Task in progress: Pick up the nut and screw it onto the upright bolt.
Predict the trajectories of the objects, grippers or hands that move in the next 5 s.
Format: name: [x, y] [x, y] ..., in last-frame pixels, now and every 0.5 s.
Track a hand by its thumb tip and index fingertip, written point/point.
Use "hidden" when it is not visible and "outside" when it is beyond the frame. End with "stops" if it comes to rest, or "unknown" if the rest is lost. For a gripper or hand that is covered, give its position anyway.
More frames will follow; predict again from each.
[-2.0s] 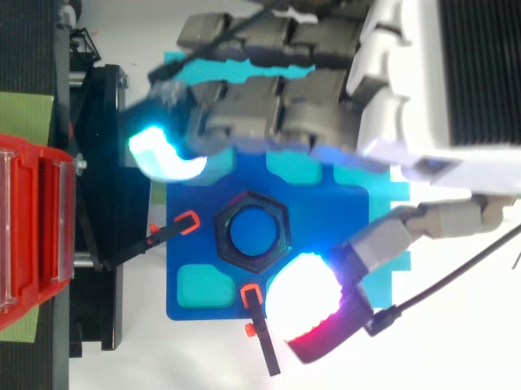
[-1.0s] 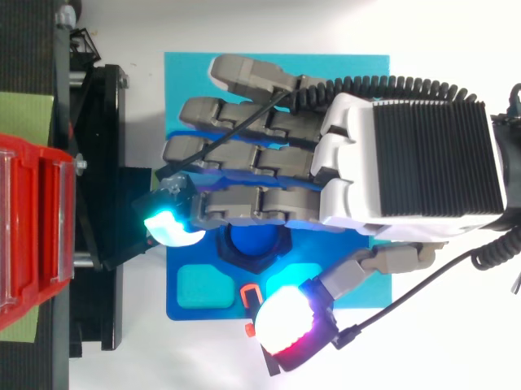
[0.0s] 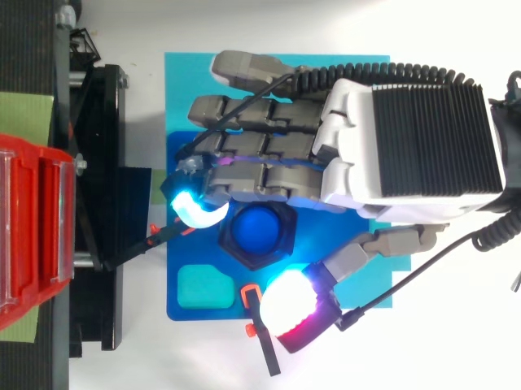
five-fingered robot hand: [277, 314]/[191, 214] [285, 280]/[220, 188] [280, 280]/[190, 176] [274, 280]/[160, 163] [272, 286]/[141, 161] [281, 317]/[163, 201] [290, 347]/[185, 241] [293, 347]/[192, 245] [295, 342]/[194, 242] [297, 324]/[199, 228] [305, 296]/[220, 203]

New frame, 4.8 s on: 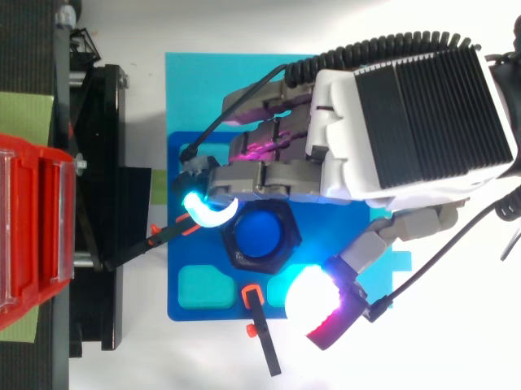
five-fingered robot hand: [301, 310]/[207, 214] [310, 276]/[240, 186] [314, 258]/[256, 172] [321, 245]/[224, 154] [319, 266]/[195, 180] [314, 297]/[194, 225] [313, 300]/[203, 228] [315, 288]/[218, 208] [319, 267]/[244, 184] [322, 253]/[283, 176] [336, 259]/[223, 167]

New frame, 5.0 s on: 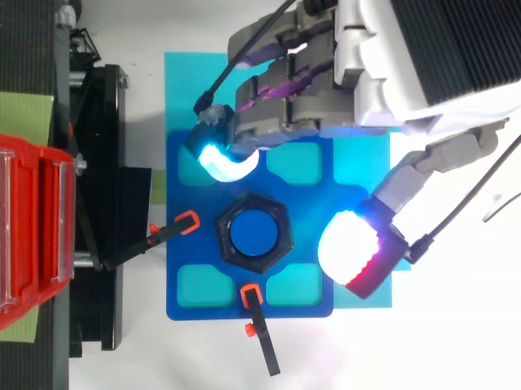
five-fingered robot hand: [336, 259]/[223, 167] [327, 292]/[203, 212] [319, 325]/[183, 257] [308, 335]/[174, 273] [299, 327]/[176, 267] [304, 317]/[186, 258] [308, 307]/[193, 250] [313, 292]/[198, 228] [316, 282]/[206, 211] [317, 275]/[219, 199] [324, 262]/[240, 185]

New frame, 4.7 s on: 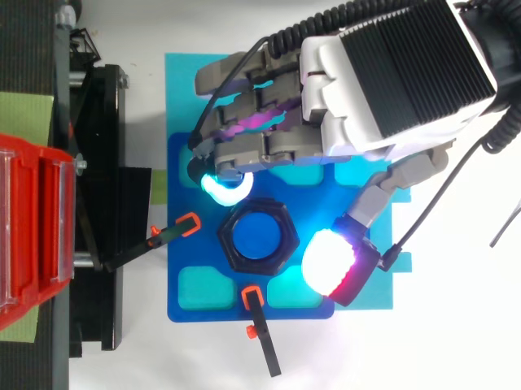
five-fingered robot hand: [317, 271]/[225, 194] [328, 255]/[250, 179] [338, 239]/[274, 164] [336, 241]/[231, 160] [319, 272]/[191, 193] [307, 290]/[185, 216] [300, 295]/[182, 222] [295, 301]/[182, 229] [300, 307]/[190, 238] [307, 309]/[194, 241] [309, 310]/[198, 241]

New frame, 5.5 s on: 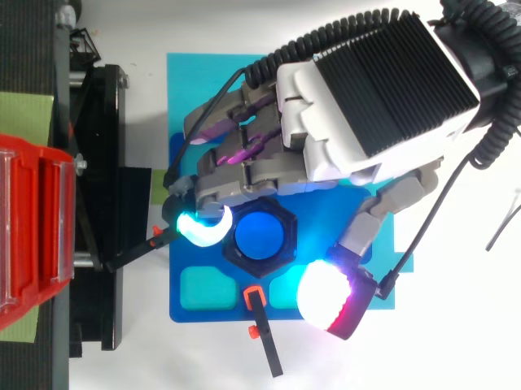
five-fingered robot hand: [313, 303]/[203, 234] [318, 275]/[234, 206] [322, 247]/[266, 177] [324, 227]/[247, 154] [297, 243]/[184, 162] [290, 282]/[161, 202] [289, 307]/[162, 229] [290, 314]/[168, 238] [292, 313]/[174, 239] [293, 312]/[181, 240] [294, 311]/[188, 240]

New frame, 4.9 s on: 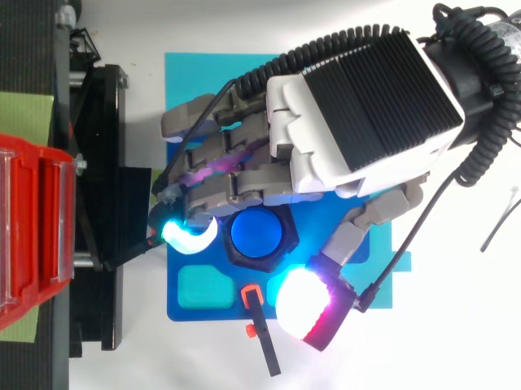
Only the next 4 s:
five-fingered robot hand: [293, 313]/[186, 241] [297, 305]/[195, 233] [304, 284]/[209, 211] [314, 259]/[221, 187] [325, 234]/[234, 164] [337, 228]/[209, 152] [336, 284]/[185, 213] [325, 302]/[186, 236] [315, 297]/[182, 235]

